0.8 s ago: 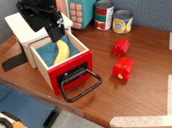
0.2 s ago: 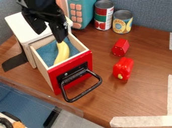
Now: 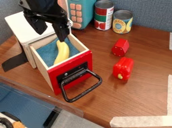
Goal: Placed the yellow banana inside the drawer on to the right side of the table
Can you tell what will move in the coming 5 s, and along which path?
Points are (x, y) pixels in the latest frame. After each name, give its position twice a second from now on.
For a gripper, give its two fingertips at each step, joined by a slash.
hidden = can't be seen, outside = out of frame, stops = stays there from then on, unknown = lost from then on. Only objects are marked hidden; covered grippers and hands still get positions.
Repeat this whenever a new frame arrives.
yellow banana: (62, 56) (62, 56) (62, 56) (62, 56) (62, 56) (62, 56) (61, 52) (69, 49) (89, 54) (112, 71) (123, 90)
black robot gripper: (41, 34)/(62, 41) (49, 39)/(70, 45) (51, 44)/(73, 49) (52, 48)/(73, 52) (52, 53)/(72, 57) (52, 58)/(72, 61) (54, 52)/(70, 56) (64, 46)/(79, 52) (83, 50)/(99, 58) (106, 68)/(123, 78) (117, 87)/(133, 98)

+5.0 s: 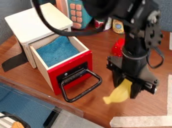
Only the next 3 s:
yellow banana: (123, 90) (125, 100) (127, 102) stops
black robot gripper: (117, 87)/(133, 98) (119, 97)/(134, 108) (120, 100)/(135, 110) (118, 100)/(137, 111) (114, 93)/(135, 106) (106, 78)/(129, 94) (98, 63)/(123, 81)

